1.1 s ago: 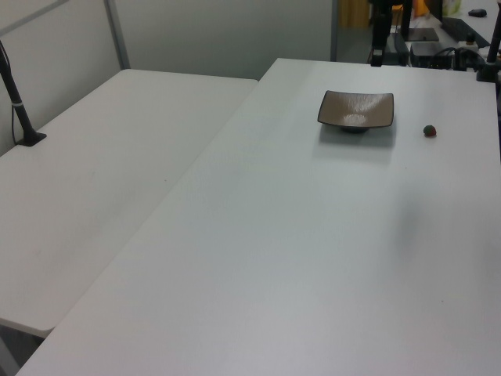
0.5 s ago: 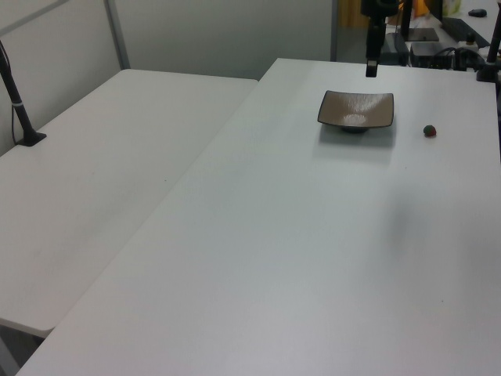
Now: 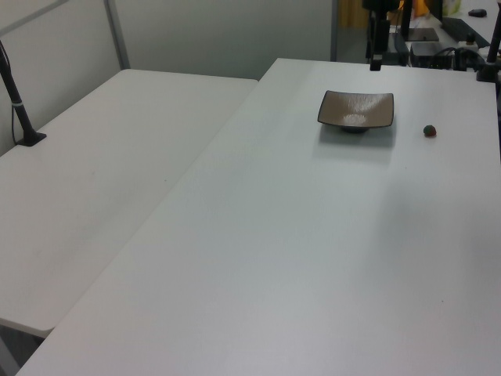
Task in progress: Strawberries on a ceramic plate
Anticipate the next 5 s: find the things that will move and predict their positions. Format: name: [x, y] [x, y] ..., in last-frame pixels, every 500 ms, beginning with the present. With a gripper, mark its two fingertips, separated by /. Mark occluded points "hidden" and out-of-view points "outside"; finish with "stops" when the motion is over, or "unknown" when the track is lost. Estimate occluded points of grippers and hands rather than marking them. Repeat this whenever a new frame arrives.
small red strawberry: [430, 131] [430, 131] [430, 131] [430, 131] [430, 131] [430, 131] [430, 131] [430, 129] [430, 126] [422, 91] [394, 74]
gripper: [371, 60]/[374, 72] [370, 55]/[387, 66] [402, 45]/[418, 53] [430, 51]/[438, 61] [433, 72]/[442, 85] [432, 103]/[443, 117] [431, 123]/[442, 137] [431, 129]/[438, 138] [429, 130]/[433, 135] [423, 92]/[427, 96] [396, 77]/[397, 81]

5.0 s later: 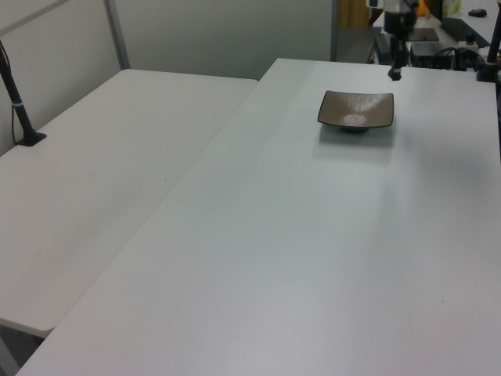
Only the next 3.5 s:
small red strawberry: [394, 74] [368, 88] [359, 108] [358, 120] [362, 116] stops
gripper: [396, 77]/[397, 81] [370, 89]/[369, 94] [361, 104]/[360, 110] [358, 98]/[354, 112] [376, 64]/[365, 74] [392, 41]/[382, 51] [377, 57]/[373, 69] [374, 59]/[370, 72]

